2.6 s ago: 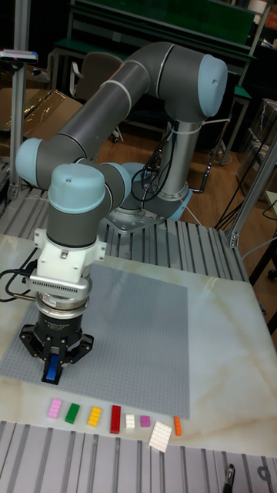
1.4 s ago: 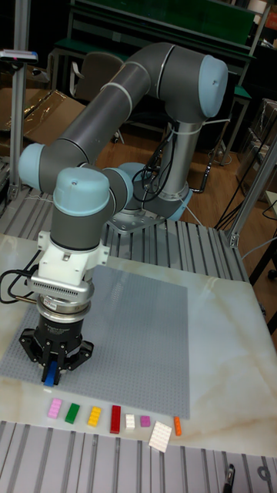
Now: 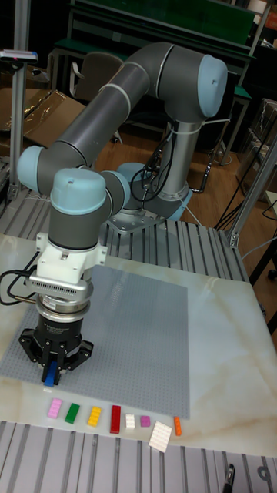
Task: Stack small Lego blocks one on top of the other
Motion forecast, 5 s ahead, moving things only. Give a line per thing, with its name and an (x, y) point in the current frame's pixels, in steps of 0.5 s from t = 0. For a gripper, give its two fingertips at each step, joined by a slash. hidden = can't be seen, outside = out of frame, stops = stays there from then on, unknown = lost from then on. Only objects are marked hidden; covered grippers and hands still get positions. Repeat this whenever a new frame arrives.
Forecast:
blue Lego brick: (51, 374) (52, 378) (53, 381) stops
black Lego plate: (53, 368) (54, 373) (55, 377) (55, 378) (55, 378) (55, 377) stops
orange Lego brick: (177, 426) (178, 431) (178, 434) stops
black two-finger gripper: (44, 380)/(55, 382) (45, 384)/(56, 386) (45, 388)/(59, 389) (42, 387)/(67, 389) (43, 384)/(63, 387) (44, 383)/(61, 385) (45, 382)/(59, 384) (46, 380)/(57, 382) (48, 380)/(57, 381) (51, 379)/(56, 380) (51, 379)/(56, 380)

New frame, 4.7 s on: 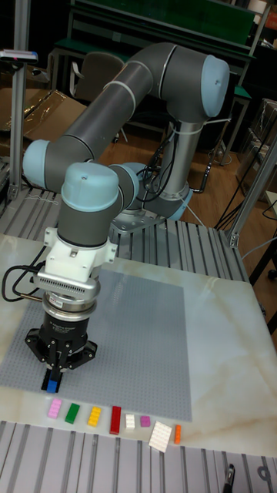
black two-finger gripper: (52, 379)/(56, 380) (51, 380)/(55, 381) (50, 380)/(54, 381) (50, 379)/(54, 380) (49, 378)/(54, 379) (49, 378)/(54, 379) (49, 378)/(54, 379) (49, 378)/(54, 379) (49, 379)/(53, 380) (48, 380)/(53, 380) (47, 375)/(52, 376)

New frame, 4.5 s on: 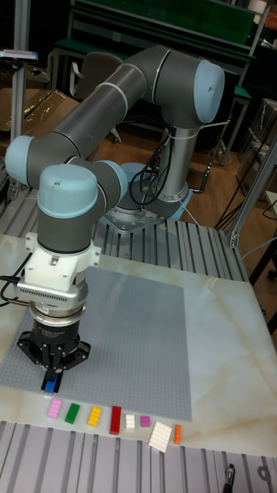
black two-finger gripper: (48, 380)/(53, 380) (47, 375)/(52, 376) (46, 371)/(50, 372) (45, 367)/(49, 368) (46, 369)/(51, 370) (49, 371)/(53, 371) (50, 374)/(54, 374) (50, 378)/(54, 379) (50, 380)/(54, 381) (49, 383)/(54, 384) (48, 382)/(52, 383)

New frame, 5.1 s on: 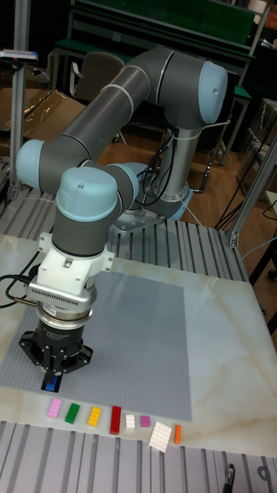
black two-finger gripper: (47, 382)/(51, 383) (51, 376)/(55, 377) (53, 372)/(57, 373) (52, 368)/(56, 369) (51, 364)/(55, 365) (41, 360)/(45, 361) (25, 356)/(29, 357) (12, 353)/(17, 354) (9, 353)/(13, 354) (6, 351)/(11, 352) (4, 349)/(8, 350)

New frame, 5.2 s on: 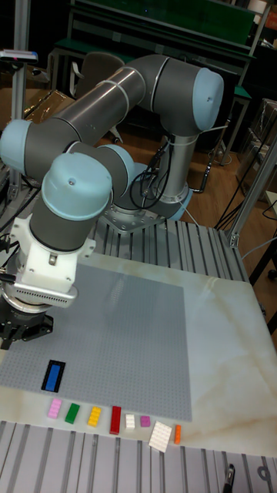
black two-finger gripper: (3, 348)/(7, 349) (0, 343)/(0, 344) (2, 346)/(4, 347) (3, 348)/(7, 349) (3, 351)/(8, 352) (3, 354)/(8, 355) (4, 358)/(9, 358) (4, 360)/(9, 361) (4, 362)/(9, 362) (4, 363)/(9, 363) (4, 364)/(9, 364)

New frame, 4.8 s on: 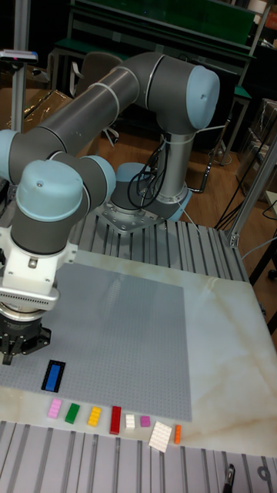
black two-finger gripper: (4, 363)/(9, 364) (4, 365)/(9, 365) (4, 366)/(8, 367) (3, 367)/(8, 368) (3, 368)/(8, 369) (5, 368)/(10, 369) (5, 367)/(10, 368) (5, 367)/(10, 367) (5, 369)/(10, 369) (5, 371)/(10, 371) (5, 372)/(10, 372)

